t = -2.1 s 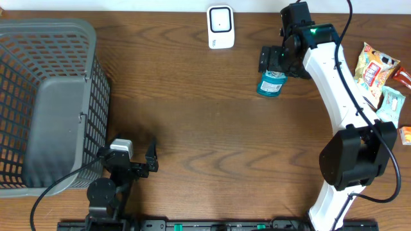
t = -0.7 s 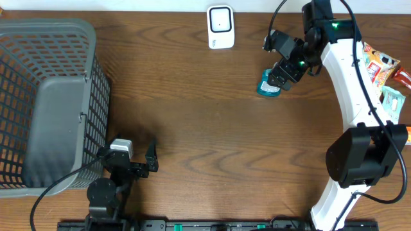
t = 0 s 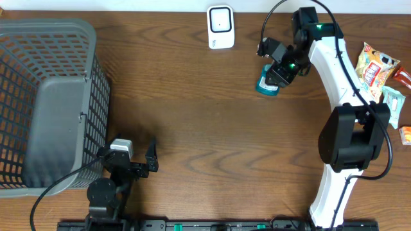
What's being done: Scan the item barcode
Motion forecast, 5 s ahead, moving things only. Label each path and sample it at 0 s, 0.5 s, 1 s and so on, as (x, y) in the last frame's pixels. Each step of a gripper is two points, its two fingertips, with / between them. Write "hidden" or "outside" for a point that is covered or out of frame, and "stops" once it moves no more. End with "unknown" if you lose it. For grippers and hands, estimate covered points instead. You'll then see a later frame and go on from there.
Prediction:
blue Listerine mouthwash bottle: (270, 78) (268, 74) (260, 47) (240, 10) (227, 17) (220, 25) (243, 24) (299, 32) (342, 57) (361, 73) (365, 84)
yellow snack bag: (372, 74) (372, 74) (372, 74) (372, 74) (372, 74) (372, 74) (372, 74) (376, 77) (387, 85) (395, 92) (400, 99)
pale teal packet: (390, 107) (390, 107) (390, 107) (390, 107) (390, 107) (390, 107) (390, 107) (393, 109) (403, 117) hidden hidden
robot's right gripper: (268, 82)/(277, 71) (271, 77)/(276, 72) (254, 50)/(261, 43) (230, 11)/(238, 5) (219, 17)/(223, 12) (208, 25)/(210, 20) (227, 19)/(230, 15) (316, 24)/(320, 21) (340, 54)/(346, 51) (370, 77)/(384, 78) (372, 38)/(405, 53)

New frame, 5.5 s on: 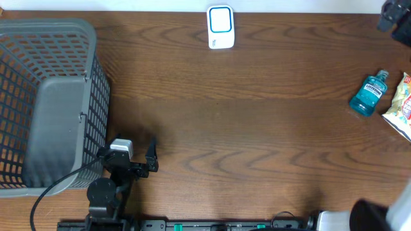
robot's right gripper: (392, 5)/outside (397, 85)/outside (383, 160)/outside (389, 181)/outside (361, 171)/outside (352, 146)/(404, 144) (328, 122)/(370, 123) (313, 123)/(348, 126) (307, 128)/(340, 134) stops

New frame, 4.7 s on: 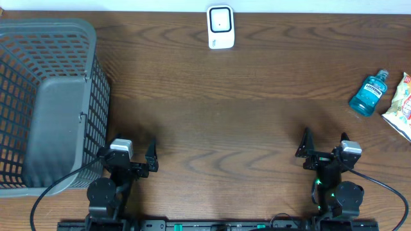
robot's left gripper: (121, 134)/(153, 138) (119, 134)/(152, 137) (105, 133)/(139, 130) stops

